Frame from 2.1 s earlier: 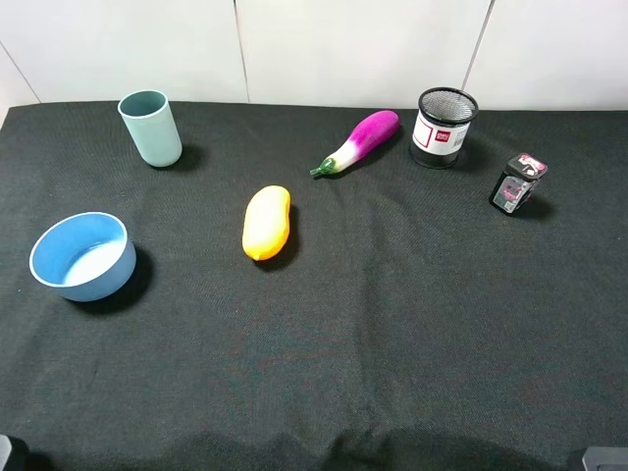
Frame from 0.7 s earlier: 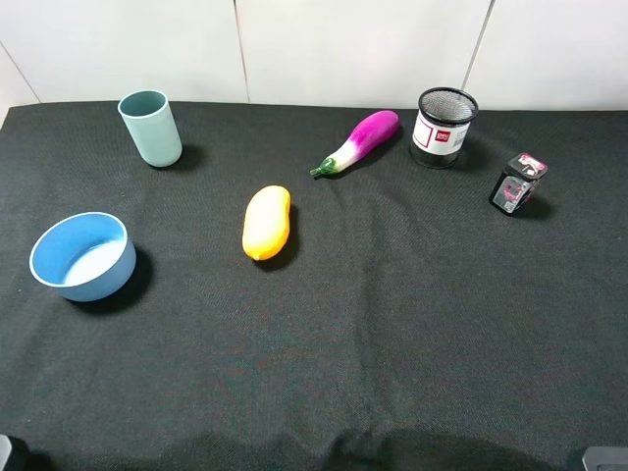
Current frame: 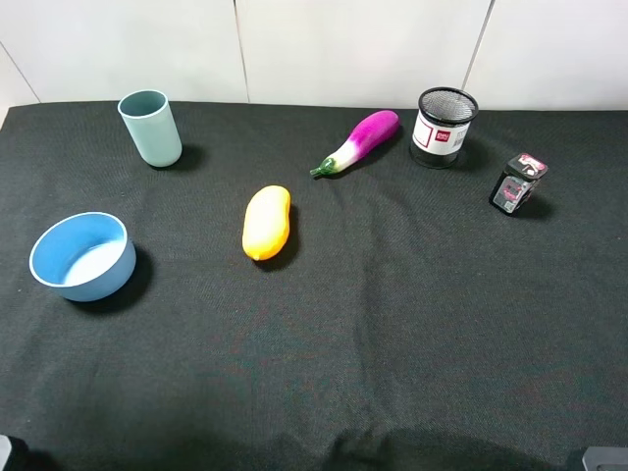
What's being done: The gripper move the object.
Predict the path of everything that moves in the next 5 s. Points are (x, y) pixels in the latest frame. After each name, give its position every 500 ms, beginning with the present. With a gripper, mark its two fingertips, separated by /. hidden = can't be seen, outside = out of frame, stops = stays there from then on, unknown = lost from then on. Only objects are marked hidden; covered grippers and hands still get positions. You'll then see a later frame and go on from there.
pale teal cup: (150, 128) (150, 128) (150, 128) (150, 128) (150, 128) (150, 128) (150, 128) (150, 128) (151, 128) (161, 125) (159, 116)
black robot gripper: outside outside (0, 59)/(45, 85) (15, 44)/(99, 70) (76, 60)/(143, 82) (113, 85)/(171, 106) (145, 110)/(194, 129) (157, 132)/(203, 149) (164, 134)/(199, 148) (179, 139)/(186, 142) (178, 130)/(184, 133)

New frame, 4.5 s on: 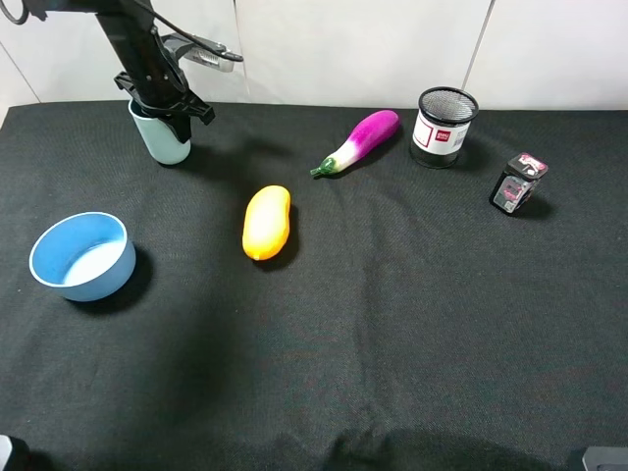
pale teal cup: (161, 125) (159, 115) (157, 106) (160, 92) (181, 80) (206, 55) (244, 52) (280, 92) (324, 114) (348, 143) (351, 177)
black robot gripper: (180, 139)/(185, 142) (178, 129)/(184, 132) (177, 119)/(183, 122) (181, 103)/(187, 106) (203, 92)/(209, 95) (230, 70)/(235, 74) (269, 71)/(275, 74) (302, 111)/(308, 115) (345, 139)/(351, 144) (366, 173)/(373, 177) (366, 208)/(373, 213)

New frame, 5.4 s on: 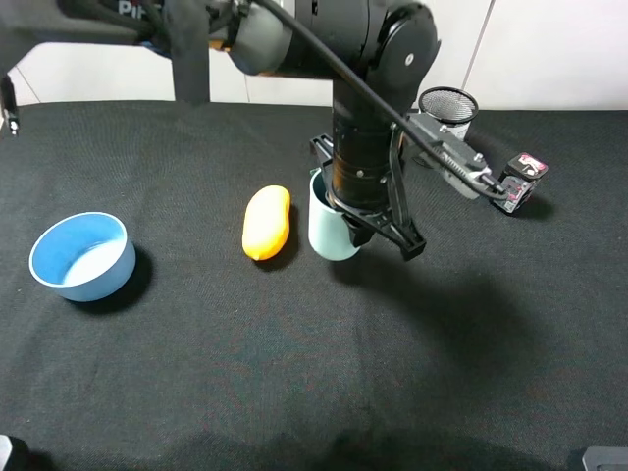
pale teal cup: (339, 211) (332, 225) (326, 240) stops
black robot gripper: (351, 240)/(357, 246) (345, 253)/(352, 259) (336, 259)/(349, 271) (322, 249)/(357, 282) (321, 238)/(363, 282) (324, 211)/(372, 260) (327, 166)/(383, 221) (322, 140)/(377, 190) (298, 163)/(325, 184) (236, 179)/(249, 188) (161, 197)/(177, 203)

